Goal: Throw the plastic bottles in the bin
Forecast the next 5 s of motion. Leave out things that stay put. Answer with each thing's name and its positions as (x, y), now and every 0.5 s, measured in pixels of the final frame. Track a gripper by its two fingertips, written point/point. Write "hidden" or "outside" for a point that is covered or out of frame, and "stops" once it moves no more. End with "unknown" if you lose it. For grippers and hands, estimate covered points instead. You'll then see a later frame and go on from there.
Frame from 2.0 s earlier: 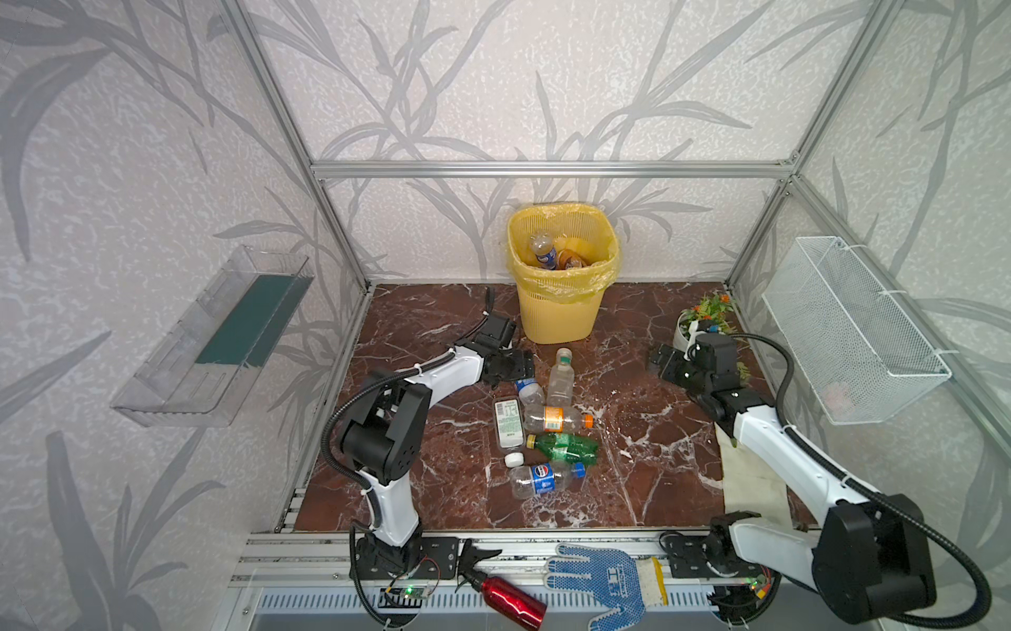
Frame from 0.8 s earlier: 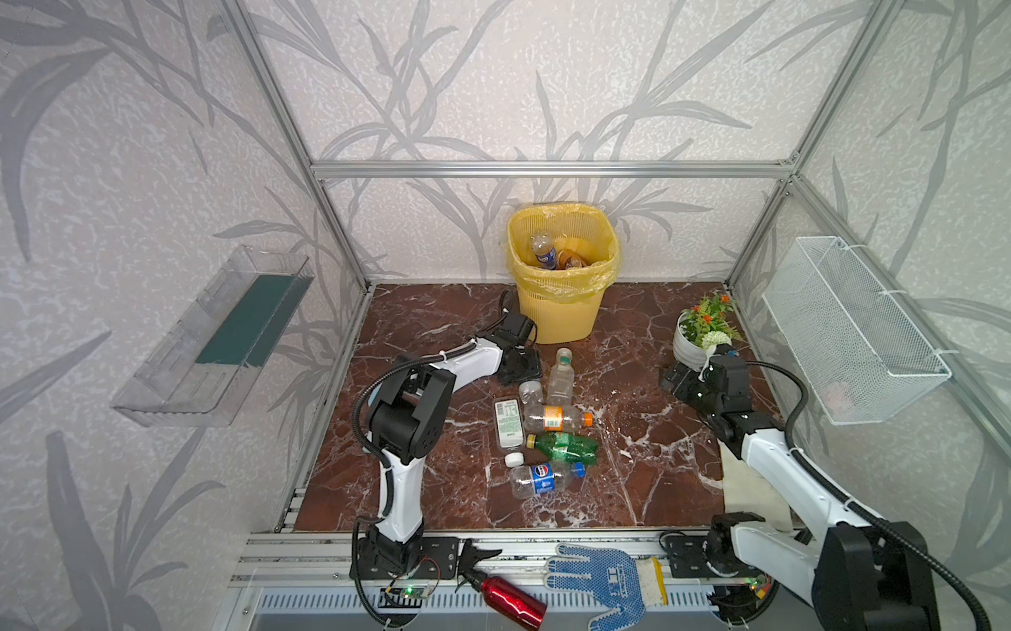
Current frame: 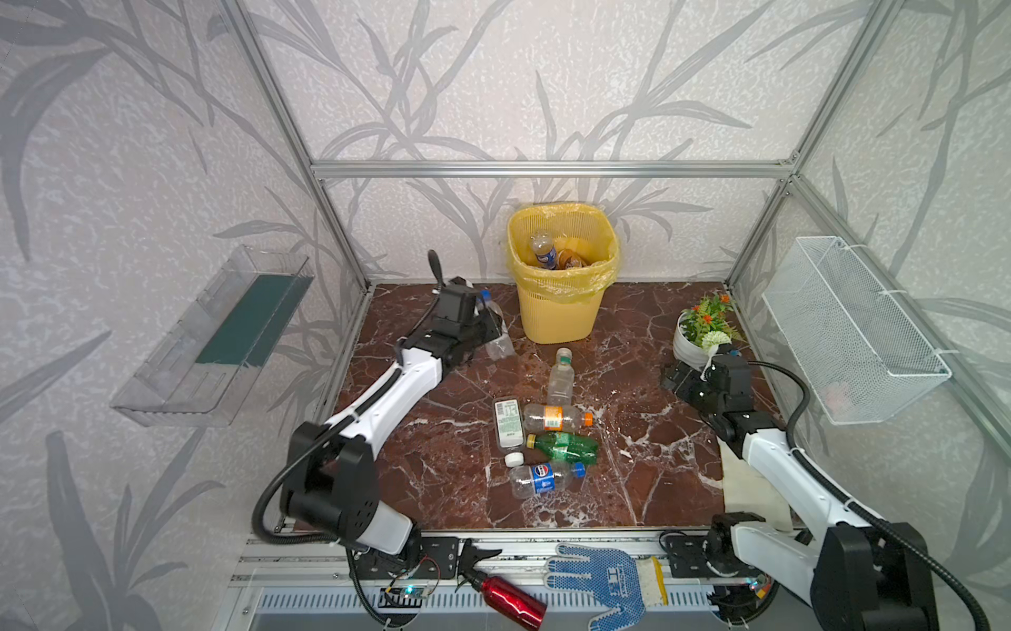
clear water bottle with blue cap: (494, 327) (423, 178) (573, 259) (558, 259) stops
clear bottle with green neck band: (561, 379) (561, 379) (561, 379) (561, 379) (561, 379) (558, 377) (562, 376) (594, 346) (678, 214) (593, 229) (542, 257)
left gripper: (488, 341)/(501, 323) (427, 211)/(445, 181) (564, 249)/(575, 215) (528, 286)/(532, 241) (490, 369)/(486, 339) (480, 405)/(475, 377) (480, 414)/(475, 387) (485, 407)/(480, 380) (490, 404)/(483, 377) (495, 404)/(488, 377) (503, 411)/(498, 385)
right gripper: (660, 386)/(668, 366) (663, 379)/(673, 358) (670, 369)/(676, 347) (635, 371)/(645, 350) (563, 375)/(579, 363) (547, 375)/(569, 373) (549, 377)/(574, 377) (585, 357)/(606, 345) (663, 260)/(672, 221) (606, 237)/(606, 200) (614, 249)/(610, 210)

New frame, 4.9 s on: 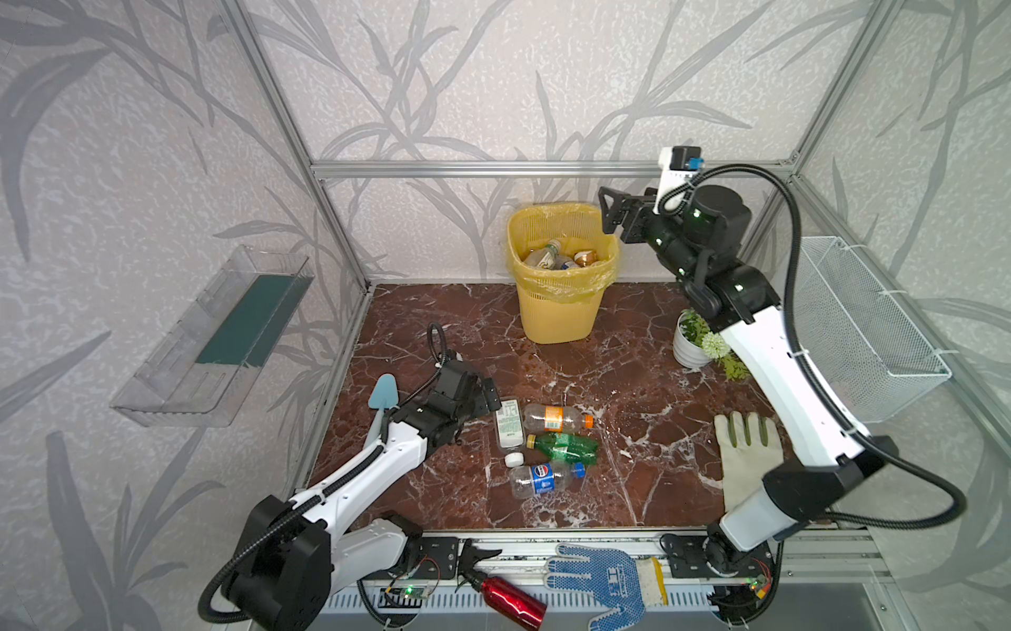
square bottle with white label and cap: (509, 429) (509, 429) (510, 429) (510, 429) (504, 429) (492, 425) (482, 420) (471, 377) (446, 224) (527, 249) (560, 258)
left gripper: (501, 407)/(493, 380) (512, 428)/(520, 404) (504, 424)/(528, 412) (498, 424)/(525, 416) (491, 424)/(518, 421) (479, 420)/(507, 417) (469, 416)/(498, 412) (461, 376)/(488, 368) (444, 235)/(461, 203) (515, 243)/(526, 200) (535, 308)/(543, 270)
right gripper: (605, 232)/(600, 189) (648, 319)/(651, 295) (670, 371)/(676, 350) (673, 382)/(681, 361) (675, 386)/(682, 366) (675, 386)/(683, 366) (676, 387)/(684, 366) (677, 388)/(685, 367) (681, 387)/(689, 367) (684, 392)/(692, 372) (683, 397)/(691, 377)

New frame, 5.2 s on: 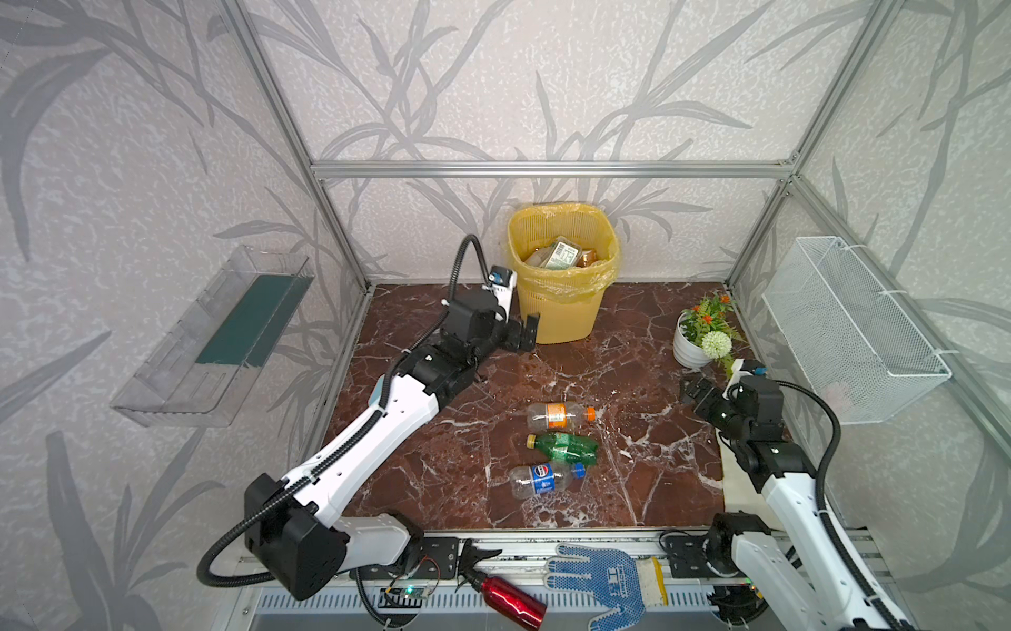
Pepsi bottle with blue label: (545, 478) (545, 478) (545, 479) (549, 474) (550, 402) (488, 197) (588, 232) (566, 241) stops
left gripper: (529, 349)/(537, 317) (540, 468)/(557, 445) (541, 506)/(564, 493) (544, 498)/(564, 483) (542, 431)/(562, 406) (488, 226)/(510, 199) (578, 259)/(583, 227) (543, 295)/(548, 249) (512, 379)/(510, 350) (488, 395)/(480, 368) (487, 394)/(479, 368)
right gripper: (681, 399)/(689, 379) (678, 402)/(686, 381) (677, 404)/(685, 384) (675, 405)/(683, 385) (672, 406)/(680, 385) (670, 407)/(678, 386) (671, 405)/(679, 385) (665, 407)/(673, 386) (609, 417)/(605, 391) (577, 448)/(569, 428) (568, 463)/(566, 438)

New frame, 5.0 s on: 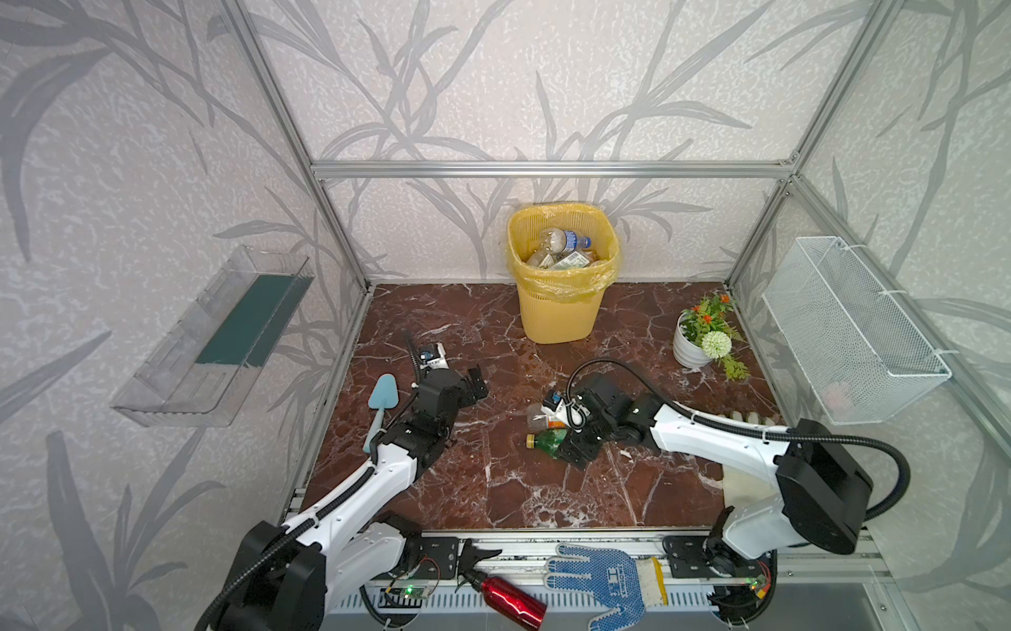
green bottle with yellow cap: (564, 443) (562, 451) (561, 457) (562, 456) (559, 450) (570, 298) (599, 202) (547, 251) (536, 259) stops
left gripper: (487, 394)/(479, 368) (486, 396)/(478, 369) (485, 399)/(477, 372) (483, 401)/(475, 373) (483, 402)/(475, 375) (487, 405)/(477, 379) (506, 398)/(502, 369) (523, 409)/(527, 381) (547, 422)/(560, 397) (553, 431)/(569, 412) (561, 429)/(575, 410)
right gripper: (567, 464)/(566, 439) (563, 468)/(567, 443) (559, 472)/(568, 446) (555, 468)/(565, 445) (553, 459)/(564, 439) (570, 327)/(592, 303) (597, 245)/(591, 211) (614, 242)/(608, 202) (627, 283)/(623, 247) (649, 337)/(649, 312) (645, 375)/(645, 352)

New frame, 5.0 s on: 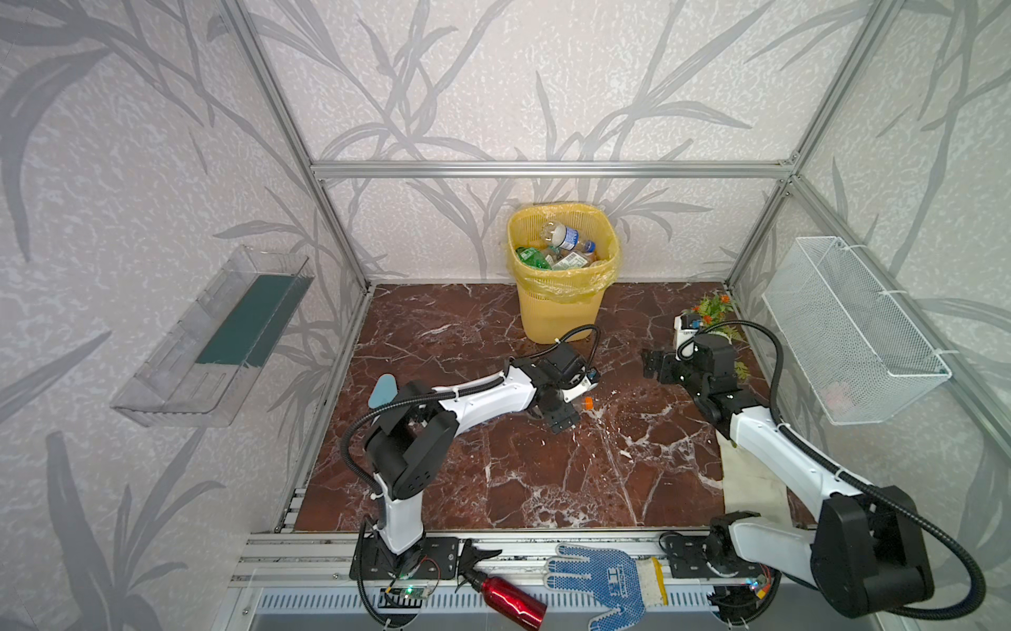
clear bottle with orange label and cap: (559, 405) (561, 404) (572, 354) (535, 187) (588, 246) stops
left gripper: (561, 429)/(575, 410) (558, 424)/(573, 407) (561, 381)/(578, 361) (530, 218)/(554, 187) (586, 266)/(593, 230) (558, 301)/(562, 271) (505, 352)/(506, 327) (465, 379)/(470, 357) (428, 386)/(445, 372) (425, 385)/(441, 375) (422, 379)/(438, 368)
right gripper: (645, 375)/(645, 352) (648, 382)/(649, 357) (651, 382)/(653, 357) (654, 382)/(654, 356) (660, 384)/(660, 356) (656, 397)/(656, 370) (647, 405)/(646, 378) (645, 396)/(645, 369) stops

